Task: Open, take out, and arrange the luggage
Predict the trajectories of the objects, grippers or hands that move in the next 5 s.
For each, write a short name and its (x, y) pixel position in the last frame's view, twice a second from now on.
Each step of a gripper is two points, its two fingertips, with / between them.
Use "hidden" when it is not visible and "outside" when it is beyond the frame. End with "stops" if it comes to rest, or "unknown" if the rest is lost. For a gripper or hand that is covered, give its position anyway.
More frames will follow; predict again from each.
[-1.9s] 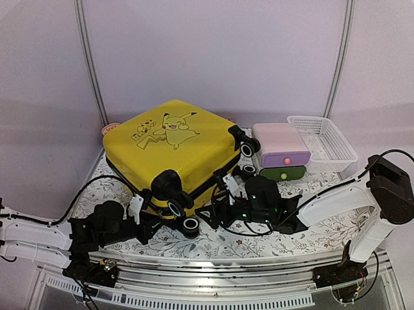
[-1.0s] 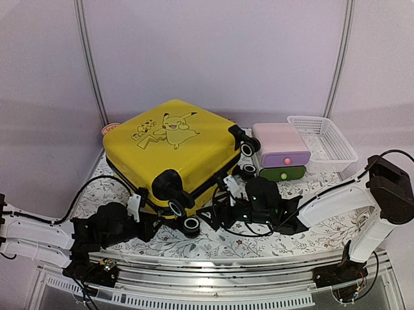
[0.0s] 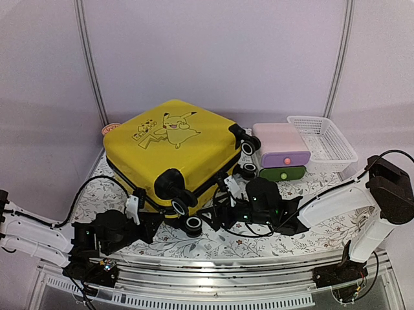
robot's left gripper: (161, 214)/(163, 215) (162, 214)/(162, 214) (157, 211)/(157, 211) (140, 202)/(140, 202) (138, 200)/(145, 199) (140, 199)/(148, 199) (156, 198)/(163, 199) (169, 197)/(175, 199) (161, 185)/(166, 187) (154, 182)/(160, 184) (155, 185)/(162, 187)
robot's right gripper: (197, 214)/(213, 202) (197, 214)/(213, 202) (197, 214)/(213, 202) (195, 214)/(211, 202) (197, 210)/(215, 196) (208, 224)/(220, 207) (190, 219)/(202, 204) (191, 215)/(202, 204) (188, 211)/(197, 203) (193, 208)/(193, 207) (207, 202)/(208, 201)

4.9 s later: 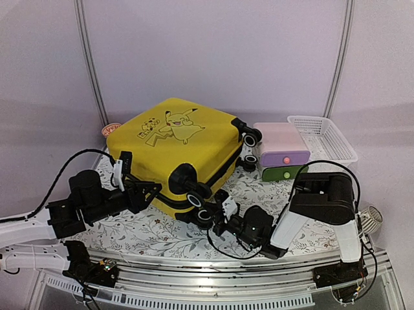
yellow Pikachu suitcase: (179, 154) (179, 154) (179, 154) (179, 154) (179, 154) (179, 154) (179, 154) (178, 154) (176, 155) (166, 159) (167, 160)
robot's left gripper: (155, 184)/(161, 186) (156, 185)/(162, 187) (158, 187)/(164, 189) (159, 187)/(166, 189) (159, 195)/(165, 196) (155, 195)/(161, 196) (148, 196)/(156, 194) (134, 194)/(144, 189) (111, 185)/(122, 174) (101, 184)/(112, 170) (100, 175)/(111, 162)
robot's right gripper: (205, 203)/(205, 203) (224, 185)/(224, 185) (237, 169)/(237, 169) (237, 172)/(250, 166) (227, 153)/(247, 141) (245, 131)/(263, 121) (242, 130)/(257, 122) (238, 130)/(252, 123) (230, 150)/(241, 137) (218, 172)/(229, 156) (209, 190)/(224, 173)

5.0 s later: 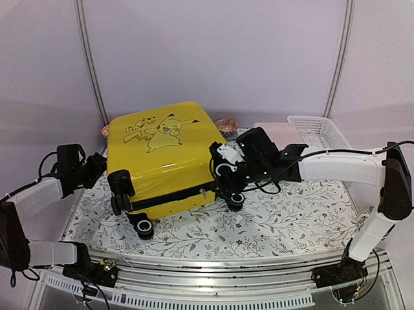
yellow Pikachu suitcase: (168, 160) (174, 158) (174, 158) (174, 158) (174, 158) (174, 158) (174, 158) (174, 158) (174, 158) (174, 158) (180, 160)
robot's left gripper: (101, 174)/(111, 161) (108, 153)/(117, 141) (101, 146)/(112, 137) (105, 172)/(115, 165) (107, 175)/(117, 168) (107, 175)/(117, 169) (108, 175)/(118, 169) (109, 175)/(119, 168) (109, 175)/(120, 168) (109, 174)/(119, 168) (108, 171)/(119, 165)
robot's right gripper: (208, 190)/(224, 174) (211, 186)/(231, 172) (235, 189)/(257, 177) (209, 213)/(231, 200) (197, 209)/(213, 201) (196, 201)/(213, 193) (198, 196)/(210, 191) (200, 194)/(206, 192) (202, 194)/(203, 193) (219, 191)/(219, 191) (237, 190)/(238, 189)

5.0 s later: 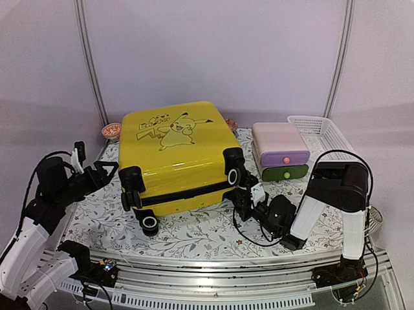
yellow Pikachu suitcase: (180, 160) (180, 160) (180, 159) (180, 157) (180, 156) (180, 156) (179, 156) (177, 157) (171, 158) (165, 158) (162, 159)
robot's left gripper: (108, 172)/(119, 165) (108, 172)/(119, 165) (107, 172)/(118, 165) (108, 173)/(118, 166) (118, 178)/(129, 169) (129, 187)/(145, 176) (136, 190)/(158, 181) (125, 196)/(144, 189) (99, 191)/(119, 183) (88, 175)/(108, 164) (74, 146)/(92, 131)
robot's right gripper: (237, 190)/(237, 189) (239, 187)/(239, 186) (244, 180)/(244, 179) (243, 171)/(243, 171) (251, 168)/(259, 164) (259, 147)/(269, 144) (245, 142)/(256, 138) (235, 155)/(245, 148) (216, 180)/(222, 166) (225, 165)/(233, 153) (231, 151)/(244, 144)

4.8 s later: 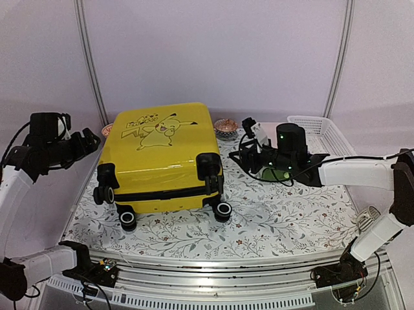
yellow Pikachu suitcase: (162, 159) (162, 159) (162, 159) (165, 159) (168, 159) (170, 160) (170, 160) (170, 160) (170, 160) (170, 159) (172, 155)
robot's left gripper: (80, 153)/(100, 140) (82, 143)/(95, 126) (99, 142)/(103, 127) (118, 136)/(122, 122) (131, 127)/(135, 114) (141, 112)/(147, 101) (110, 91)/(120, 79) (118, 126)/(128, 121) (146, 191)/(151, 192) (158, 204)/(167, 203) (171, 191)/(181, 188)
robot's right gripper: (230, 155)/(241, 146) (228, 146)/(240, 142) (224, 149)/(236, 146) (219, 150)/(231, 147) (219, 170)/(230, 161) (209, 179)/(221, 169) (219, 204)/(229, 194) (193, 222)/(206, 212) (186, 219)/(200, 210) (194, 202)/(207, 193) (204, 191)/(216, 183)

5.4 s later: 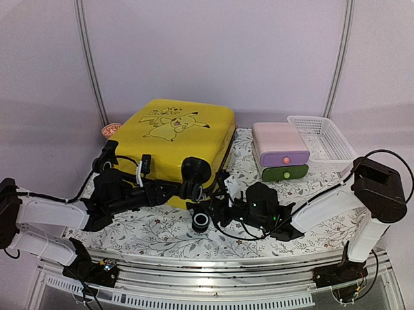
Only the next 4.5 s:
robot's left gripper: (173, 187)/(181, 185) (162, 178)/(168, 177) (161, 180)/(168, 179) (161, 180)/(168, 179) (161, 182)/(168, 180) (162, 183)/(169, 182) stops
robot's right gripper: (201, 202)/(211, 194) (201, 204)/(209, 199) (201, 204)/(207, 201) (202, 202)/(203, 201) (214, 199)/(214, 198) (224, 188)/(230, 185) (210, 198)/(217, 190) (207, 203)/(212, 197) (206, 204)/(209, 200) (206, 201)/(207, 200)

